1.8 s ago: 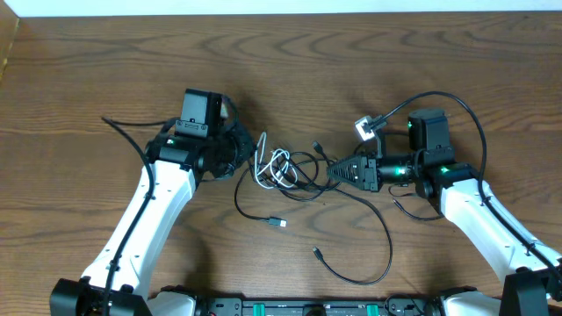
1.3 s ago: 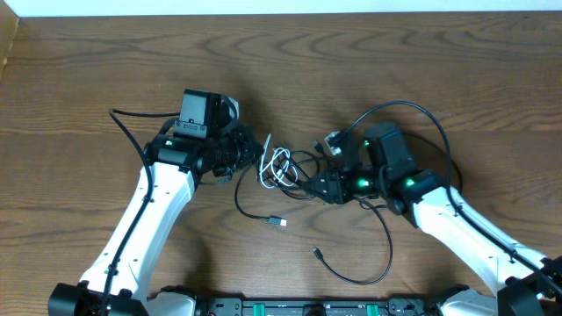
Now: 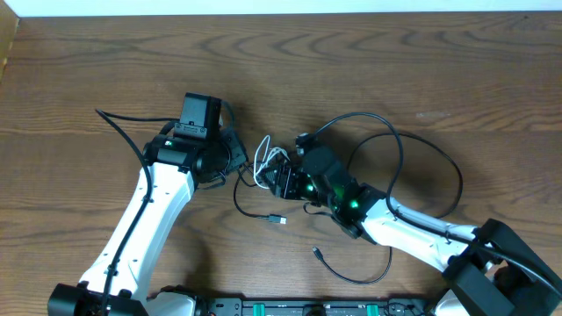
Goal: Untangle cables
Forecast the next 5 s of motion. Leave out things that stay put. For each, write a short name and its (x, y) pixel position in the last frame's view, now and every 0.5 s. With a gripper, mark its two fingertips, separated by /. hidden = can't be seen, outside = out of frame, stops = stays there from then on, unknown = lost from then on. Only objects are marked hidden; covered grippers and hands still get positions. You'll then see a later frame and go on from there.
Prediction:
white cable: (270, 164) (269, 164) (268, 164) (267, 163) (263, 173) (275, 172) (283, 174) (283, 173) (278, 169) (276, 169) (286, 169)
black cable: (321, 212) (321, 212) (321, 212) (321, 212) (320, 213) (324, 213) (329, 211) (331, 208) (329, 207) (329, 207) (335, 209)
robot's left gripper: (236, 158)/(238, 157) (236, 158)/(238, 158) (236, 158)/(238, 158) (236, 158)/(237, 158) (233, 160)/(240, 156) (248, 162)/(270, 147) (264, 151)/(284, 134) (273, 159)/(291, 152) (242, 163)/(255, 157) (230, 164)/(241, 157) (220, 163)/(231, 156)
robot's right gripper: (263, 171)/(278, 173) (259, 163)/(275, 164) (257, 163)/(271, 164) (262, 169)/(263, 169) (258, 181)/(258, 181) (284, 156)/(284, 156) (306, 131)/(306, 131) (319, 138)/(319, 138) (302, 178)/(311, 175) (291, 192)/(308, 191) (325, 188)/(345, 190)

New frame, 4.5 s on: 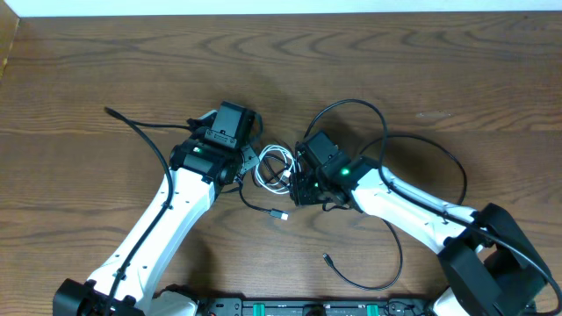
white cable: (276, 169) (286, 169) (297, 168) (301, 166) (300, 166) (297, 170) (291, 184) (284, 197) (283, 200) (293, 156) (306, 134)
black cable: (329, 207) (335, 209) (341, 210) (343, 211) (344, 213) (345, 218) (342, 226) (339, 234) (338, 235) (340, 196) (349, 182)
black cable: (364, 169) (371, 169) (378, 169) (381, 169) (382, 171) (382, 175) (376, 183) (370, 190) (369, 191) (363, 150) (368, 133)
robot's left gripper: (230, 164)/(241, 157) (220, 163)/(231, 156) (212, 168)/(231, 155) (211, 169)/(232, 154) (213, 170)/(234, 155) (210, 173)/(238, 154) (208, 176)/(243, 152) stops
robot's right gripper: (291, 192)/(308, 191) (325, 188)/(345, 190) (318, 172)/(351, 171) (301, 186)/(319, 167) (303, 191)/(305, 189) (298, 180)/(298, 180) (305, 137)/(305, 137) (339, 193)/(372, 194) (337, 197)/(359, 205) (340, 156)/(340, 156) (349, 145)/(355, 146)

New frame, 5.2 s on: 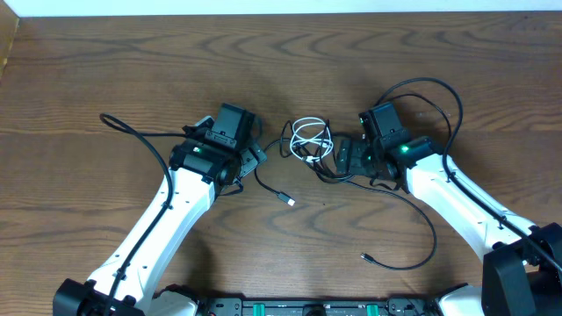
white cable: (311, 140) (311, 140) (312, 140) (314, 141) (311, 140) (302, 143) (305, 146) (305, 147) (306, 153) (309, 154) (304, 159)
robot's left gripper: (217, 179)/(251, 154) (270, 160)/(295, 131) (304, 164)/(324, 138) (313, 150)/(322, 136) (312, 138)/(313, 137) (306, 136)/(307, 134) (311, 139)/(312, 138) (312, 142)/(313, 141) (312, 143)/(314, 142) (312, 144)/(314, 141) (309, 148)/(312, 145)
robot's right gripper: (338, 158)/(374, 165) (350, 175)/(391, 186) (398, 177)/(445, 194) (405, 183)/(454, 201) (404, 186)/(446, 202) (338, 186)/(375, 190) (312, 182)/(333, 177) (318, 162)/(331, 157) (308, 162)/(318, 156) (322, 164)/(322, 164) (350, 148)/(350, 148)

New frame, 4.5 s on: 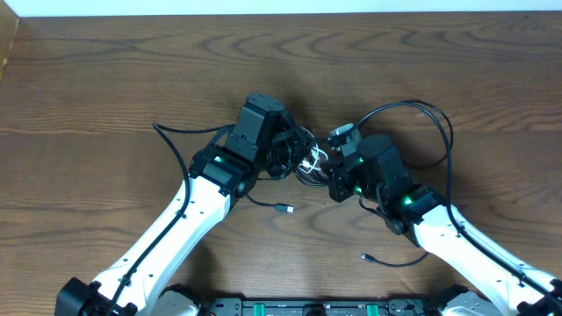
white cable: (309, 154) (304, 159) (299, 164) (296, 168) (294, 165) (293, 165) (290, 160) (286, 153) (304, 155) (310, 168) (314, 179)
black cable: (344, 190) (344, 190) (343, 190) (342, 190) (341, 190) (341, 190) (341, 192) (340, 201) (338, 209) stops
black cable: (367, 145) (367, 145) (367, 145) (367, 145) (367, 145) (367, 145) (367, 146) (366, 151) (367, 156) stops
robot's left gripper: (312, 144)/(314, 141) (309, 148)/(312, 145) (298, 149)/(299, 148) (288, 134)/(290, 133) (275, 139)/(277, 139) (273, 129)/(275, 129) (271, 137)/(272, 137) (238, 146)/(260, 140) (255, 150)/(282, 141) (259, 156)/(283, 147) (250, 157)/(271, 149)
robot's right gripper: (322, 164)/(322, 164) (350, 148)/(350, 148) (348, 156)/(361, 155) (330, 165)/(359, 164) (299, 174)/(324, 168) (278, 202)/(300, 173) (278, 175)/(278, 174) (290, 156)/(290, 156) (319, 163)/(319, 163) (348, 177)/(353, 177) (316, 181)/(339, 172)

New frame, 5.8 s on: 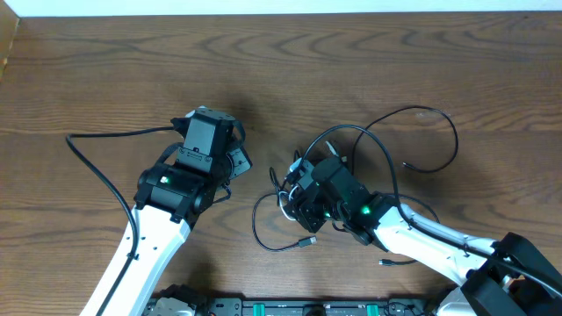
white cable: (309, 183) (310, 182) (312, 181) (312, 181) (312, 182) (313, 182) (288, 182) (291, 170) (297, 174) (304, 178) (299, 180)
black cable: (338, 212) (338, 212) (338, 212) (338, 212) (338, 212) (337, 214) (323, 208) (325, 201) (326, 204) (327, 207) (322, 206)
black cable: (369, 158) (369, 158) (369, 158) (369, 158) (369, 159) (370, 160) (362, 162) (364, 158) (360, 159) (357, 160) (354, 160)
robot's left gripper: (223, 159)/(242, 149) (213, 157)/(229, 147) (167, 181)/(180, 165) (167, 182)/(180, 166) (167, 184)/(180, 168) (165, 187)/(182, 165) (177, 192)/(204, 158) (216, 178)/(243, 152) (256, 186)/(286, 162) (256, 191)/(285, 168) (261, 174)/(263, 171)
robot's right gripper: (284, 208)/(295, 197) (275, 221)/(293, 196) (276, 232)/(294, 210) (271, 222)/(288, 205) (273, 226)/(286, 215) (274, 219)/(274, 219) (281, 171)/(281, 171) (288, 148)/(288, 148) (294, 142)/(294, 142) (388, 105)/(388, 105) (378, 135)/(387, 134)

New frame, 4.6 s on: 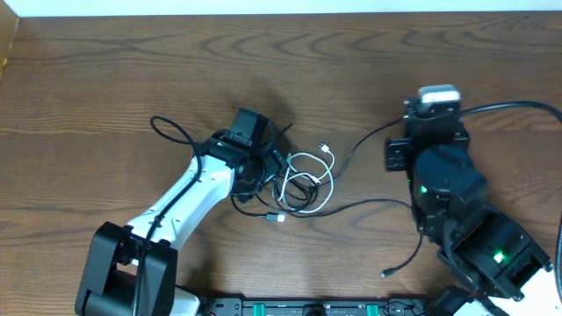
white cable: (306, 179) (298, 180) (291, 177) (292, 177) (306, 141) (330, 119) (359, 121) (379, 127) (371, 131) (374, 132) (376, 133)
black cable: (327, 207) (321, 205) (318, 204) (317, 203) (324, 199) (333, 197) (341, 196) (358, 195) stops
black cable: (357, 160) (354, 160) (353, 160) (352, 160) (357, 156) (362, 153) (371, 152) (384, 158) stops
robot's left gripper: (255, 190)/(283, 168) (258, 170)/(260, 168) (257, 167)/(259, 165) (256, 168)/(259, 165) (246, 175)/(250, 172) (237, 180)/(242, 177) (216, 185)/(225, 177) (280, 151)/(298, 148) (334, 145)/(351, 154) (359, 136)/(378, 149) (362, 128)/(364, 129)
robot's right gripper: (410, 102)/(410, 102) (354, 144)/(366, 142) (296, 172)/(315, 176) (287, 175)/(287, 175) (307, 107)/(307, 107) (374, 69)/(374, 69) (453, 79)/(453, 79) (415, 97)/(415, 97) (399, 107)/(399, 107) (397, 109)/(397, 109) (396, 112)/(396, 112)

